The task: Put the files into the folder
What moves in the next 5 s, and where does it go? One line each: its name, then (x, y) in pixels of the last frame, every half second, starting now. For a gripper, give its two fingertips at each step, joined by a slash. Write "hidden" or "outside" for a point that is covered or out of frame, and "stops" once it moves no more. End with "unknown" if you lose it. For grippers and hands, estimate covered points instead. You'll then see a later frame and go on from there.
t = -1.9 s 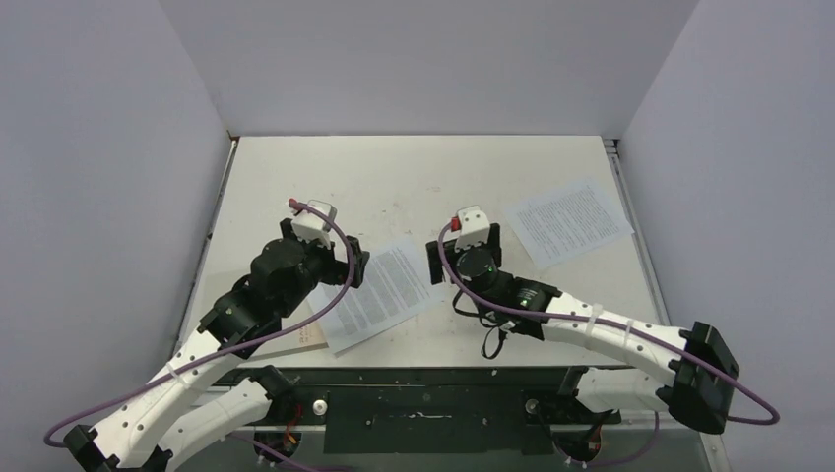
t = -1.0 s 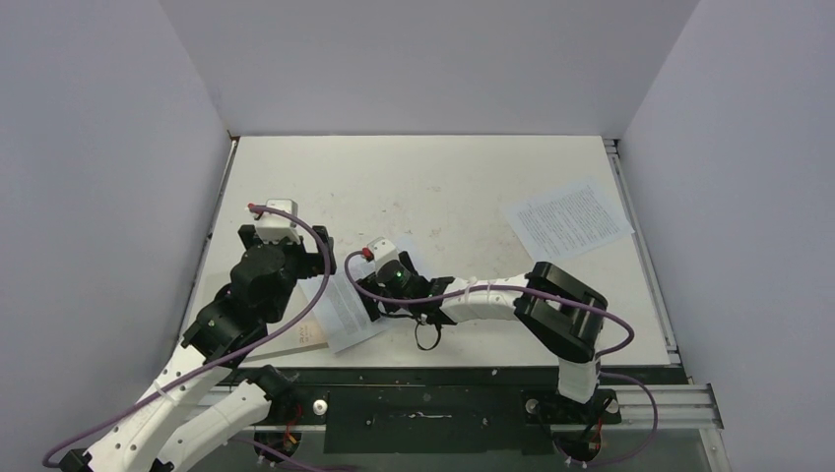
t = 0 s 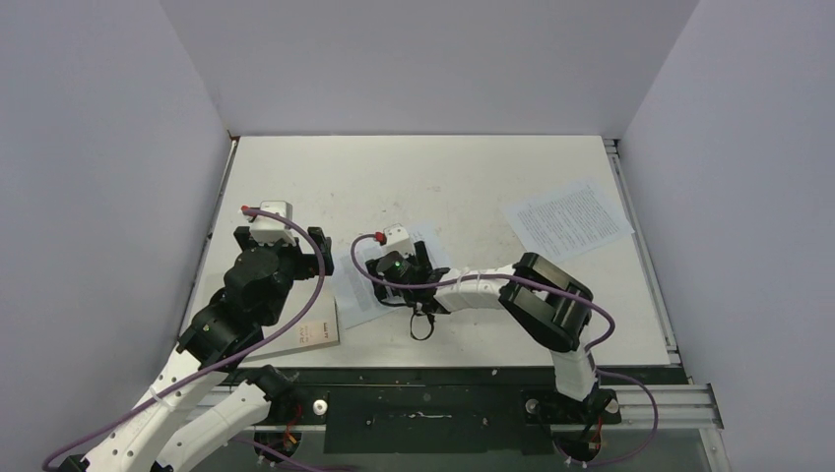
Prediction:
printed paper sheet: (388, 275) (427, 250) (463, 225) (488, 215) stops
beige folder with black interior: (270, 308) (270, 308) (270, 308) (270, 308) (270, 308) (270, 308) (270, 308) (270, 308) (278, 298) (303, 268) (360, 247)
robot's left gripper: (283, 236)/(328, 237) (283, 236)/(328, 237) (283, 236)/(329, 237) (285, 236)/(330, 237) (285, 237)/(331, 236) (273, 274)/(310, 250) (274, 333)/(296, 296) (286, 353)/(303, 315) (290, 350)/(309, 316) (305, 314)/(319, 298) (346, 290)/(359, 283)
robot's right gripper: (383, 281)/(415, 268) (417, 256)/(450, 249) (456, 231)/(488, 232) (476, 216)/(508, 221) (467, 201)/(500, 206) (412, 231)/(445, 227) (394, 254)/(426, 246) (396, 263)/(428, 255) (395, 268)/(427, 259) (395, 274)/(427, 264) (408, 276)/(441, 266)

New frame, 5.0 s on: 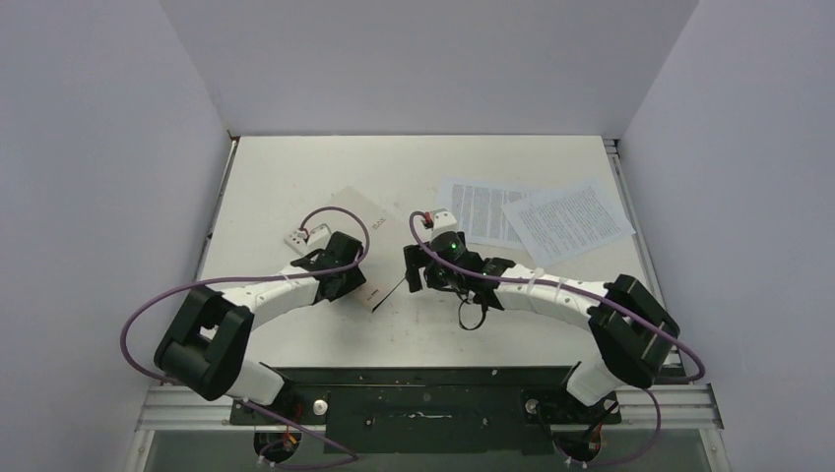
beige folder with black interior: (357, 246) (394, 251) (402, 252) (402, 252) (402, 252) (404, 255) (410, 263) (418, 274) (429, 289) stops
robot's left gripper: (344, 291)/(357, 283) (377, 298)/(389, 295) (351, 317)/(376, 312) (344, 299)/(376, 285) (344, 291)/(373, 273) (355, 277)/(384, 261) (361, 275)/(394, 265) (374, 286)/(409, 284) (381, 295)/(417, 295) (378, 312)/(413, 310) (382, 313)/(413, 307)
robot's right gripper: (407, 276)/(440, 266) (424, 271)/(459, 262) (440, 252)/(474, 247) (436, 247)/(468, 244) (436, 243)/(466, 241) (432, 248)/(460, 246) (433, 275)/(462, 271) (444, 301)/(475, 298) (454, 317)/(486, 316) (460, 304)/(493, 303) (453, 305)/(483, 304)

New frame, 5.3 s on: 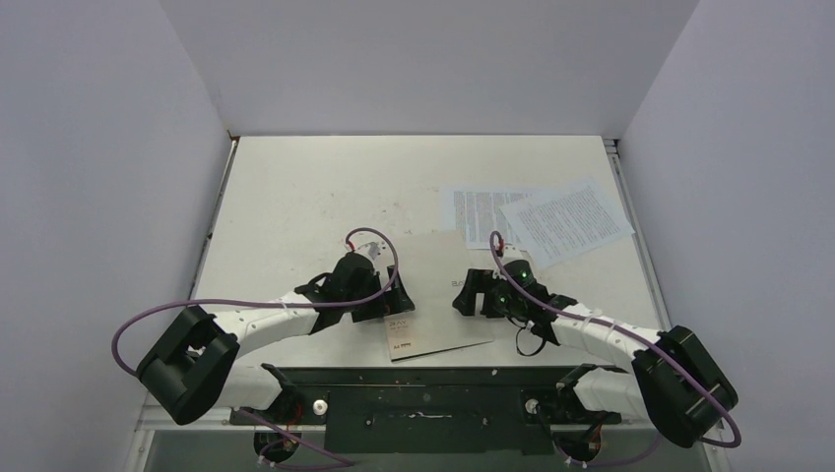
beige folder with black interior: (432, 293) (431, 291) (422, 287) (418, 285) (420, 286) (419, 286) (419, 286) (421, 283) (422, 279) (420, 281) (416, 282)
robot's left gripper: (382, 313)/(413, 306) (382, 313)/(413, 306) (375, 315)/(403, 306) (374, 318)/(397, 309) (380, 312)/(399, 305) (380, 307)/(398, 301) (380, 301)/(397, 295) (380, 278)/(401, 272) (379, 258)/(403, 250) (372, 256)/(399, 245) (361, 273)/(377, 268)
robot's right gripper: (453, 304)/(482, 304) (455, 295)/(482, 296) (449, 283)/(470, 285) (446, 276)/(461, 278) (434, 296)/(447, 299) (441, 294)/(457, 295) (450, 297)/(452, 297) (448, 289)/(449, 288) (435, 282)/(437, 281) (409, 300)/(411, 297) (385, 322)/(387, 319)

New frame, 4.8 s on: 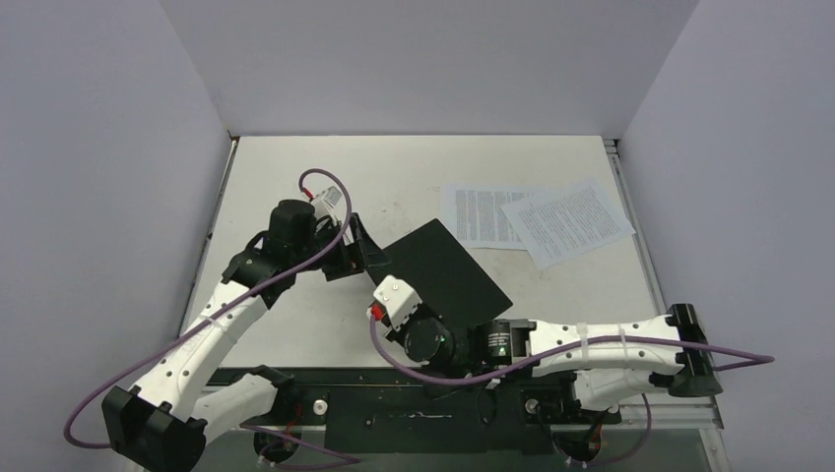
robot's left gripper: (365, 267)/(389, 259) (363, 275)/(366, 275) (362, 276)/(364, 276) (367, 269)/(368, 269) (359, 250)/(360, 250) (350, 243)/(351, 243) (331, 262)/(353, 251) (310, 270)/(342, 260) (319, 284)/(354, 277) (334, 295)/(370, 289) (347, 302)/(383, 297)
robot's right gripper: (393, 315)/(395, 312) (381, 325)/(383, 323) (354, 343)/(380, 311) (370, 329)/(407, 292) (419, 287)/(457, 267) (425, 289)/(460, 274) (426, 288)/(461, 279) (415, 289)/(451, 279) (420, 288)/(443, 282) (428, 285)/(438, 283) (433, 287)/(442, 284)

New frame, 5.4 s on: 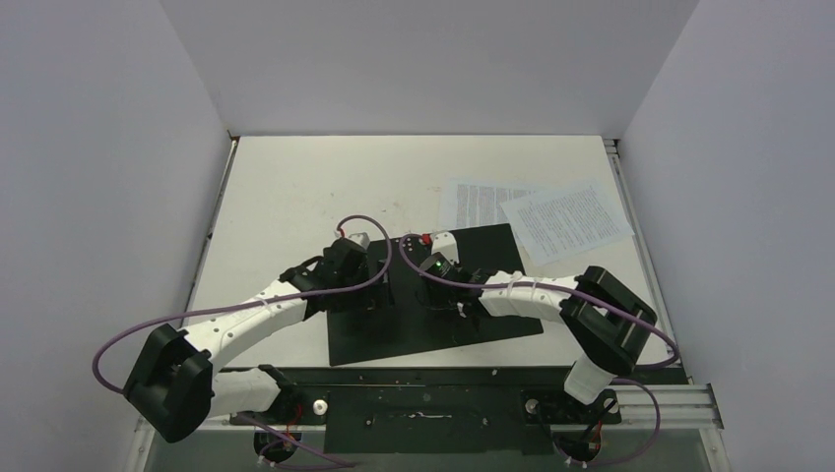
robot's right gripper: (434, 291)/(447, 287) (430, 294)/(439, 291) (433, 296)/(439, 295) (436, 297)/(439, 296) (439, 297)/(442, 297) (440, 298)/(442, 297) (445, 295)/(447, 294) (448, 292)/(450, 292) (445, 284)/(448, 283) (448, 271)/(450, 271) (459, 275)/(462, 275)

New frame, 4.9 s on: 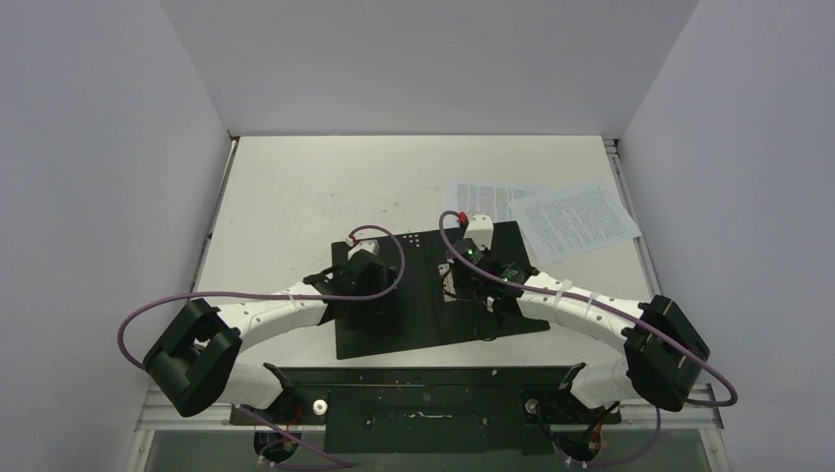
robot's left gripper: (361, 308)/(397, 306) (362, 309)/(397, 307) (361, 309)/(397, 307) (362, 309)/(397, 307) (362, 309)/(397, 307) (362, 309)/(397, 307) (359, 311)/(395, 310) (360, 299)/(396, 299) (356, 281)/(393, 285) (350, 280)/(387, 290) (345, 287)/(381, 298)
robot's right gripper: (459, 270)/(462, 270) (450, 290)/(452, 290) (444, 287)/(446, 287) (444, 283)/(446, 283) (438, 269)/(439, 269) (436, 258)/(438, 258) (442, 242)/(452, 243) (476, 221)/(512, 229) (536, 217)/(569, 234) (562, 235)/(588, 258) (558, 228)/(582, 251)

